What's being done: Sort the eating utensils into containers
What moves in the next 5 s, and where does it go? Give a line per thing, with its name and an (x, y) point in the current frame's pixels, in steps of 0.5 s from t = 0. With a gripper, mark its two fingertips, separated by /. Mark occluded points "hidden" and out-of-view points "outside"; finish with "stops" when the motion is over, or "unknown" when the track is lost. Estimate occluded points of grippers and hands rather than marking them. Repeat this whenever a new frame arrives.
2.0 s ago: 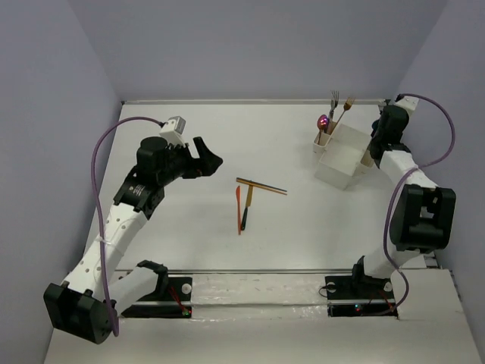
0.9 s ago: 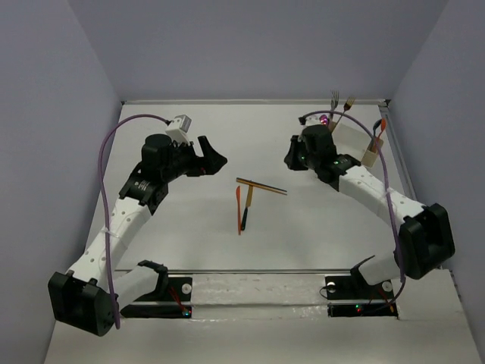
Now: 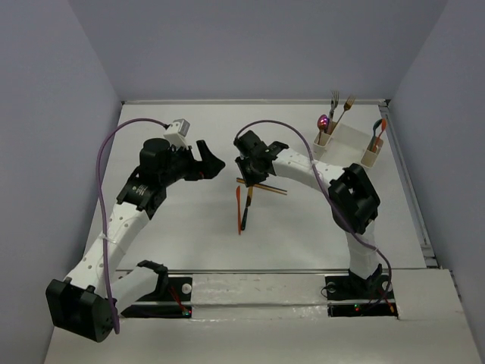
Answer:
orange plastic knife: (239, 210) (239, 210) (238, 213) (238, 214) (239, 214) (229, 209) (313, 98) (354, 101) (357, 111) (340, 124) (308, 147)
gold knife with dark handle: (247, 206) (247, 206) (247, 206) (247, 206) (248, 206) (267, 201) stops
robot's left gripper: (203, 163)/(224, 163) (194, 156)/(218, 156) (193, 154)/(217, 155) (194, 153)/(218, 155) (196, 153)/(219, 155) (195, 153)/(219, 154) (194, 149)/(217, 151) (195, 158)/(218, 160) (198, 161)/(220, 163) (199, 163)/(221, 165) (202, 162)/(223, 164)
robot's right gripper: (247, 185)/(251, 184) (232, 210)/(239, 207) (233, 217)/(238, 215) (234, 217)/(241, 214) (237, 217)/(240, 216) (232, 210)/(232, 210) (309, 104)/(309, 104) (363, 107)/(363, 107) (352, 120)/(352, 120) (348, 122)/(348, 122) (322, 144)/(322, 144)

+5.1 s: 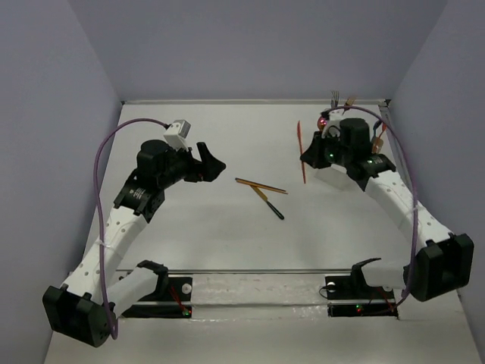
orange plastic knife: (302, 152) (264, 201) (258, 212) stops
shiny purple spoon: (321, 132) (321, 132) (321, 132) (321, 132) (321, 132) (321, 132) (321, 132) (323, 131) (327, 123) (347, 112) (400, 118)
robot's right gripper: (301, 157)/(301, 157) (264, 205)/(264, 205) (257, 208)/(265, 205) (305, 125)/(316, 126) (316, 115)/(332, 118) (318, 120)/(330, 122) (317, 122)/(330, 123) (319, 124)/(327, 125) (325, 109)/(333, 110) (346, 93)/(355, 95) (408, 103)/(417, 108)

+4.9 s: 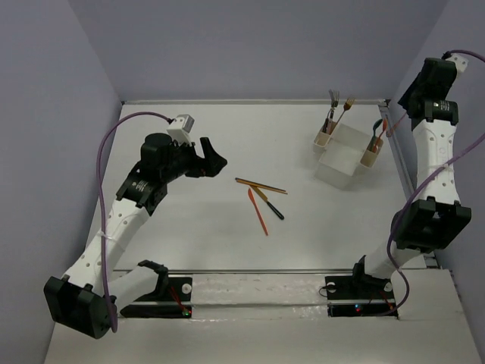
gold knife with dark handle: (267, 201) (267, 201) (267, 201) (267, 201) (267, 201) (267, 201) (267, 201) (270, 208) (271, 153) (323, 98) (321, 114)
shiny purple spoon: (402, 117) (389, 125) (382, 133) (378, 138) (378, 138) (378, 138) (378, 138) (378, 138) (378, 138) hidden (378, 138)
robot's right gripper: (408, 98)/(417, 103) (398, 108)/(406, 112) (387, 122)/(395, 127) (381, 114)/(398, 122) (284, 160)/(294, 159) (269, 201)/(277, 198) (268, 209)/(274, 207) (273, 218)/(275, 218) (274, 161)/(276, 160) (321, 107)/(323, 107) (321, 128)/(322, 128)

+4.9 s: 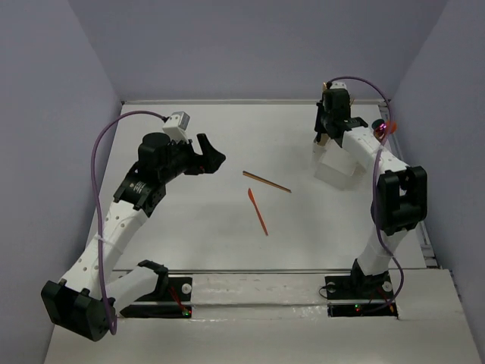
orange plastic knife: (258, 212) (258, 212) (258, 212) (258, 212) (257, 208) (293, 140) (322, 106) (326, 120) (324, 127) stops
gold knife with dark handle: (321, 112) (320, 123) (319, 130) stops
robot's right gripper: (320, 124)/(322, 124) (319, 124)/(332, 126) (286, 156)/(296, 155) (255, 215)/(266, 211) (258, 214)/(258, 214) (283, 147)/(283, 147) (324, 107)/(324, 107) (326, 125)/(326, 125) (323, 118)/(334, 119) (268, 161)/(270, 160) (257, 177)/(263, 174)

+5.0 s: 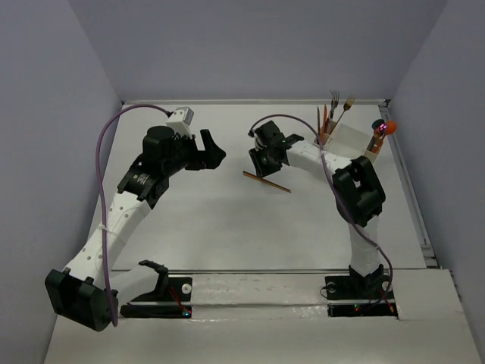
dark chopstick: (267, 180) (267, 182) (265, 183) (265, 183) (265, 183) (266, 181) (269, 175) (275, 160) (342, 113) hidden hidden
robot's right gripper: (258, 177)/(264, 175) (259, 179)/(262, 177) (255, 177)/(261, 174) (255, 175)/(261, 172) (258, 172)/(260, 171) (263, 176)/(264, 175) (262, 172)/(265, 171) (268, 158)/(268, 158) (369, 92)/(369, 92) (393, 110)/(393, 110) (389, 126)/(389, 126)

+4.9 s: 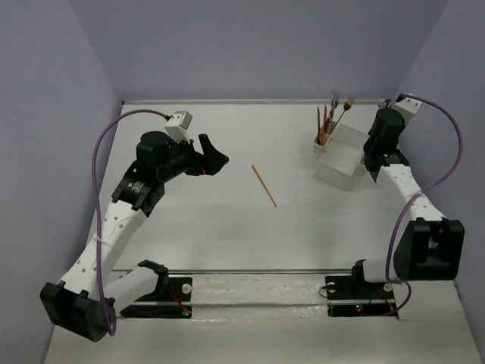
orange chopstick: (264, 186) (264, 186) (264, 186) (264, 186) (264, 186) (262, 186) (296, 138) (366, 130) (378, 136) (374, 143) (372, 148)
robot's right gripper: (390, 123)/(390, 123) (386, 135)/(386, 135) (371, 136)/(379, 139) (326, 130)/(334, 130) (265, 176)/(273, 173) (254, 174)/(254, 174) (273, 138)/(273, 138) (391, 108)/(391, 108) (388, 127)/(388, 127) (390, 121)/(390, 121) (393, 118)/(393, 118)

